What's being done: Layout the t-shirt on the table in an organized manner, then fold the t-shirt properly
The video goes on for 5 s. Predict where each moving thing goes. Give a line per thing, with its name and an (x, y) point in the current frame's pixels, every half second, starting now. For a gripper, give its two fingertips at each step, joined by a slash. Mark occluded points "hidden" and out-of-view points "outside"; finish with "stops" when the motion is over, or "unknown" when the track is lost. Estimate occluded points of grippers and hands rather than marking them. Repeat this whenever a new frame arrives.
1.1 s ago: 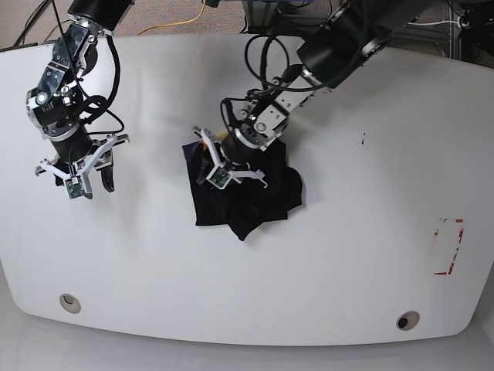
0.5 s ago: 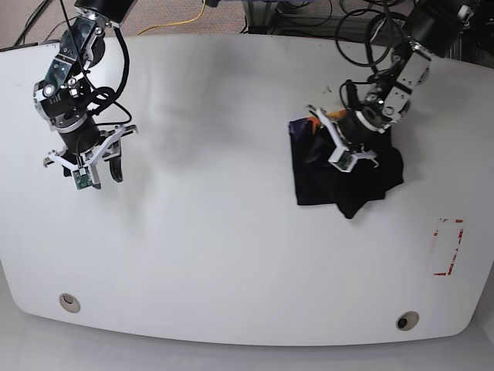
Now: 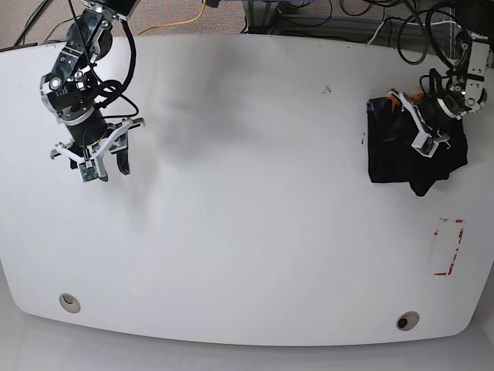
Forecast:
black t-shirt: (417, 141) (470, 136) (488, 131) stops
robot's left gripper: (387, 148)/(381, 143) (446, 141)/(440, 137) (466, 137)/(461, 133) (464, 171)/(458, 167) (409, 197)/(401, 193) (378, 143)/(370, 140) (362, 47)/(353, 44) outside outside outside outside
robot's right gripper: (125, 175)/(106, 181) (129, 168)/(111, 173) (134, 166)/(115, 170) (134, 175)/(116, 180) (154, 185)/(135, 192) (165, 126)/(147, 132) (175, 52)/(157, 58) outside outside outside outside

